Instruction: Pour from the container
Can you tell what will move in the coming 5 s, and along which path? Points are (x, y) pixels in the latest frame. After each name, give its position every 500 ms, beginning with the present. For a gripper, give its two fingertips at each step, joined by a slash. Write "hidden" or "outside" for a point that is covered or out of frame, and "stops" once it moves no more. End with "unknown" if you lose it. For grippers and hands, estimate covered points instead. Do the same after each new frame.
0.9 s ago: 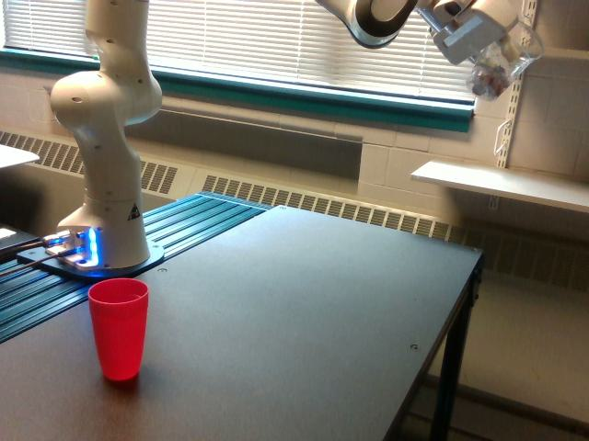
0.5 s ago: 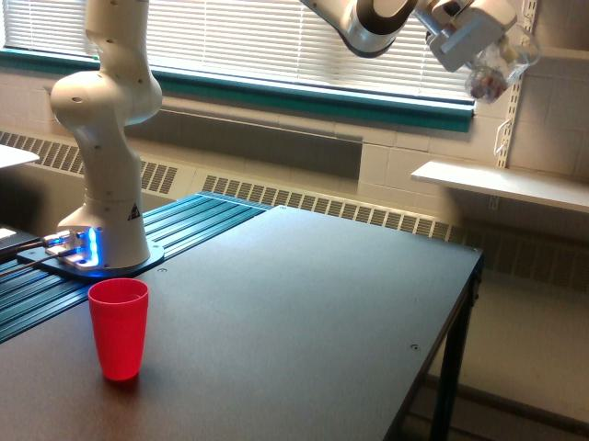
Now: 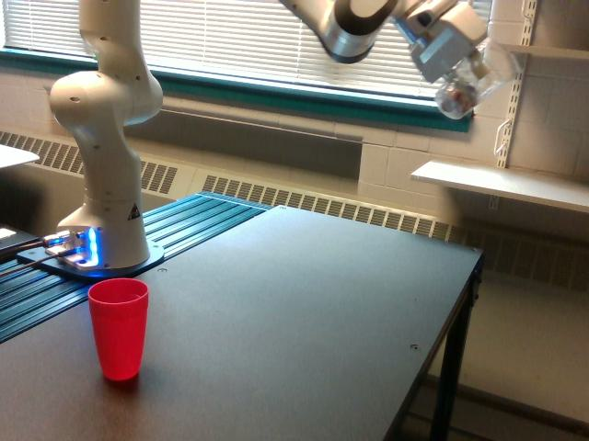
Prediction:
clear plastic cup: (476, 79) (444, 89) (419, 96) (388, 111) (358, 125) (328, 139) (290, 153) (258, 169) (234, 160) (202, 157) (177, 170)
small reddish-brown pieces: (459, 97) (425, 107) (401, 118) (371, 128) (341, 139) (310, 150) (276, 162) (251, 178) (229, 170) (194, 166) (168, 175)
gripper: (479, 82)/(477, 84) (445, 96)/(444, 97) (417, 104)/(418, 104) (386, 105)/(388, 105) (363, 125)/(364, 126) (328, 145)/(329, 146) (288, 154)/(291, 154) (252, 179)/(257, 178) (228, 169)/(232, 168) (194, 162)/(200, 161) (165, 177)/(171, 176)

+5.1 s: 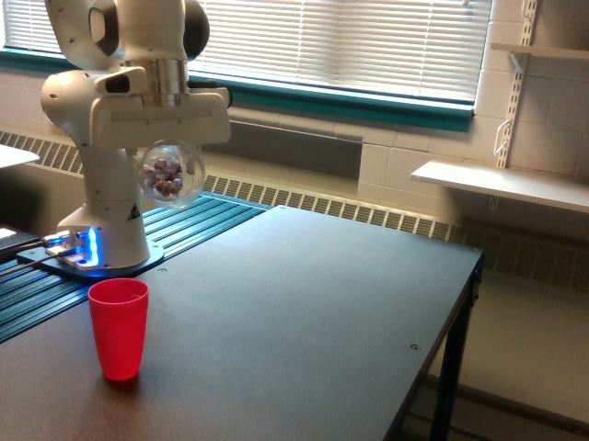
clear plastic cup: (172, 174) (162, 177) (143, 181) (122, 186) (109, 193) (109, 203) (111, 212) (118, 217) (118, 220) (121, 224) (122, 229)
small reddish-brown pieces: (163, 177) (156, 178) (142, 180) (125, 182) (109, 188) (108, 197) (109, 206) (115, 215) (116, 218) (119, 235) hidden
gripper: (164, 178)/(169, 177) (153, 180)/(158, 179) (144, 183)/(150, 182) (120, 185)/(125, 185) (104, 192)/(110, 192) (101, 198)/(106, 199) (104, 208)/(110, 209) (113, 211)/(118, 212) (111, 215)/(117, 216) (114, 216)/(120, 216) (114, 219)/(120, 220)

